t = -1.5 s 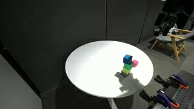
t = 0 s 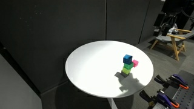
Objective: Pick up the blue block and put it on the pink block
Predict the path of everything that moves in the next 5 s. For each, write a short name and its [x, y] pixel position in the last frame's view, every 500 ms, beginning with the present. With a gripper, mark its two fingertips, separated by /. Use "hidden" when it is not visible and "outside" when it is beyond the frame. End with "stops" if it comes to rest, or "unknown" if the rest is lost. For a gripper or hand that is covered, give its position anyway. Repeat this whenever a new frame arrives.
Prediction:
gripper: [164, 36]/[156, 37] [160, 35]/[152, 36] [155, 34]/[147, 36] [149, 35]/[142, 38] [143, 39]/[136, 43] [139, 43]/[131, 47] [136, 46]/[129, 50] [136, 50]/[129, 54] [135, 52]/[128, 57] [134, 53]/[127, 59] [134, 55]/[128, 60]

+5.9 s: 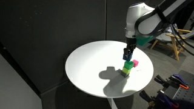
blue block: [128, 57] [131, 52] [134, 48] [137, 44] [139, 44] [140, 47] [140, 50] [140, 52] [140, 53] [139, 53] [138, 55]
gripper: [131, 55]/[128, 58] [133, 50]/[129, 53] [138, 46]/[134, 49] [142, 42]/[137, 45] [143, 42]/[139, 44] [145, 46]/[140, 48] [144, 49]/[140, 51] [144, 52]/[139, 54] [144, 52]/[139, 54] [144, 53]/[139, 55] [142, 54]/[137, 56]

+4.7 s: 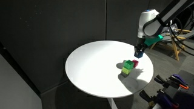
blue block: [139, 54] [138, 55] [137, 57] [136, 58] [136, 58] stops
gripper: [143, 53]/[138, 55] [142, 55]/[137, 56] [141, 56]/[137, 58] [140, 56]/[136, 58] [140, 57]/[136, 59] [140, 57]/[136, 59] [140, 58]/[136, 60] [142, 56]/[135, 59] [142, 55]/[135, 59] [141, 54]/[135, 57] [144, 52]/[137, 56]

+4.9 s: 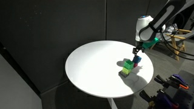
gripper: [143, 53]/[136, 56] [144, 51]/[137, 55] [143, 51]/[137, 55] [145, 52]/[137, 55] [144, 51]/[136, 54] [144, 48]/[137, 51] [148, 45]/[140, 48] [151, 45]/[144, 48] [149, 46]/[142, 50] stops

